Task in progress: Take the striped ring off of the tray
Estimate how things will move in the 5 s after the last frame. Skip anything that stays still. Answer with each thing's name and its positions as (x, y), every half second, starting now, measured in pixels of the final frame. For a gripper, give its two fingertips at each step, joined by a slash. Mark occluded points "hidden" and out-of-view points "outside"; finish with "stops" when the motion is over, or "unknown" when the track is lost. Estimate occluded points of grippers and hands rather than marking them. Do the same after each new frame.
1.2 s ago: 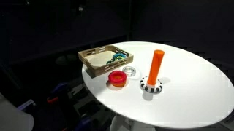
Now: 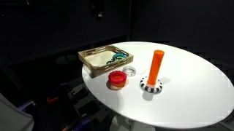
small black and white striped ring: (115, 60) (115, 60) (115, 60) (115, 60) (115, 60) (115, 60) (115, 60) (115, 60) (116, 58) (117, 55) (122, 51)
gripper: (99, 22)/(94, 18) (111, 33)/(107, 30) (111, 34)/(108, 31) (113, 44)/(109, 41) (114, 53)/(111, 49) (114, 58)/(111, 53) (114, 61)/(111, 55) (114, 61)/(112, 57) (113, 59)/(113, 58) (116, 53)/(115, 52) (120, 50)/(120, 49)

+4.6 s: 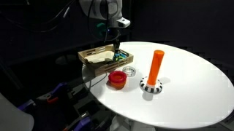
small black and white striped ring: (118, 54) (124, 50) (128, 56) (132, 61) (128, 66) (128, 67) (130, 68) stops
gripper: (116, 52)/(116, 52) (121, 50)/(121, 49) (127, 55)/(127, 55) (130, 60)/(130, 59) (127, 64)/(127, 63) (127, 65)/(127, 64) (127, 68)/(127, 63) (127, 65)/(125, 58) (121, 57)/(119, 51) (117, 48)/(112, 44) (115, 35)/(109, 32)

